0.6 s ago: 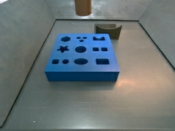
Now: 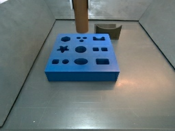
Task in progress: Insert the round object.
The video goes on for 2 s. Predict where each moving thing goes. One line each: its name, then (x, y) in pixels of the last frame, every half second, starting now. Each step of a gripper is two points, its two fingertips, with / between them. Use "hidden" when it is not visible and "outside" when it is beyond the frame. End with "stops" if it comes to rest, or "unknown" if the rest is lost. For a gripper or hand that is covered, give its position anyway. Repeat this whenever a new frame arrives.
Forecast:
brown cylinder peg: (81, 15) (80, 30) (80, 37) (82, 42) (81, 45)
robot gripper: (73, 10)/(89, 10) (72, 27)/(87, 27) (72, 34)/(87, 35) (75, 40)/(89, 40) (75, 43)/(89, 44)

